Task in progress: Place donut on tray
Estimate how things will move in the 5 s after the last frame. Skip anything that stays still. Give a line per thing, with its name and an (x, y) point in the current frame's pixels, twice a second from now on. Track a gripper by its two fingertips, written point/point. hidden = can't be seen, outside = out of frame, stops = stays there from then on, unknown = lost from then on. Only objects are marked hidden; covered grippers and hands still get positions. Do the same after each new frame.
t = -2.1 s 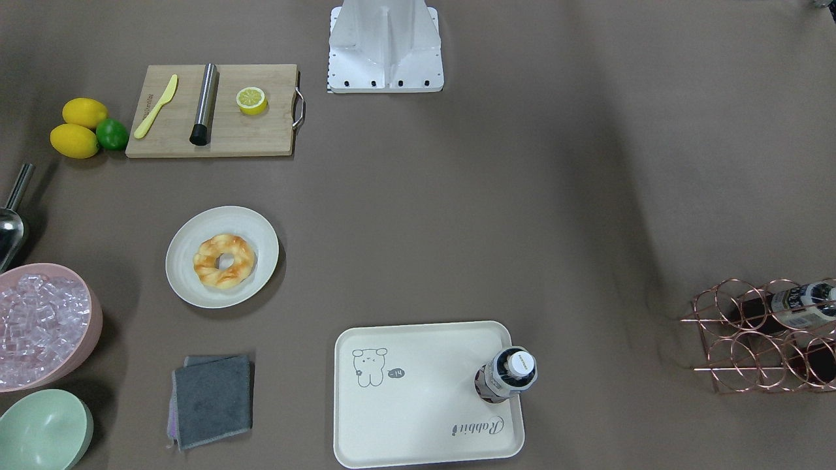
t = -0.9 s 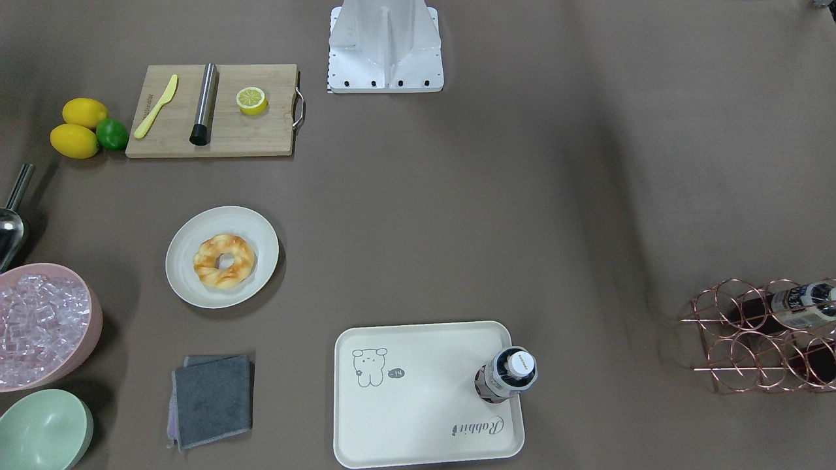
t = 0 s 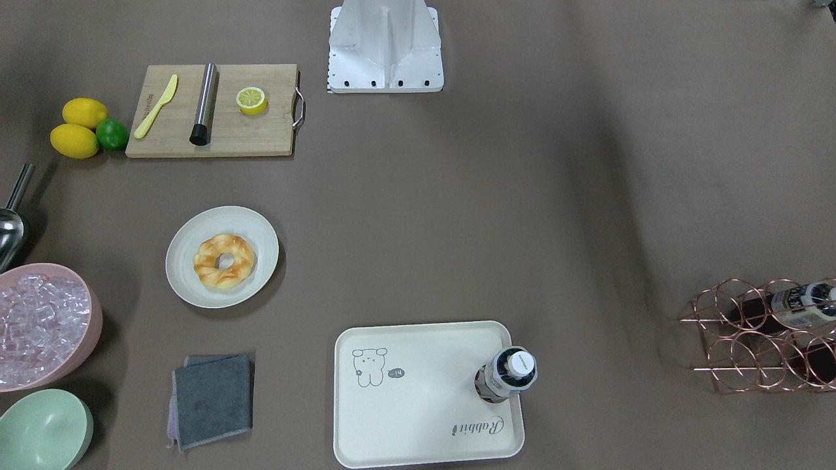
black gripper: outside outside (43, 205)/(43, 214) (81, 213)/(81, 221) (119, 221)/(120, 228) (149, 230)/(150, 234) (170, 240)/(169, 239) (184, 248)/(182, 243) (182, 251)/(180, 246) (180, 254)/(178, 250) (177, 257)/(175, 253)

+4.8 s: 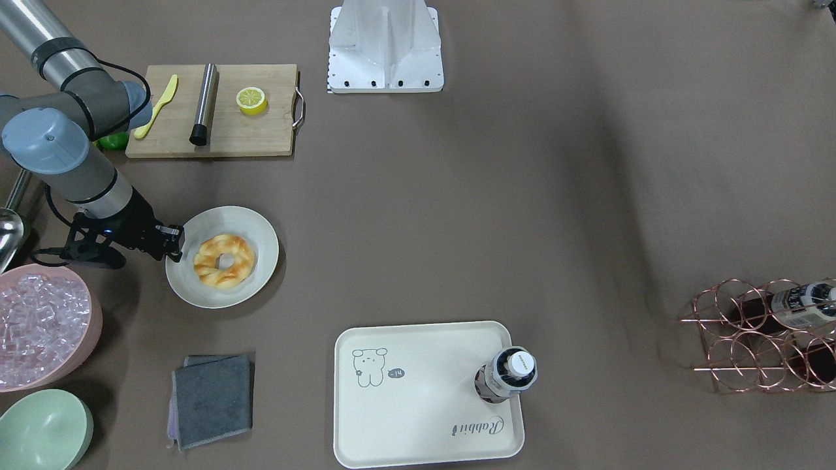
white plate: (222, 257) (221, 261) (214, 275) (207, 295) (272, 343) (326, 372) (367, 378) (388, 381) (396, 383) (403, 385) (405, 387)
golden donut: (223, 261) (222, 266) (215, 280) (207, 300) (272, 348) (326, 377) (367, 383) (388, 387) (396, 389) (403, 391) (404, 392)
black gripper: (179, 256)/(176, 252) (174, 258)/(172, 255) (161, 268)/(159, 266) (147, 284)/(146, 283) (216, 325)/(213, 324) (275, 349)/(273, 349) (324, 353)/(321, 353) (350, 355)/(347, 355) (359, 355)/(356, 355) (367, 355)/(365, 355) (352, 364)/(350, 360)

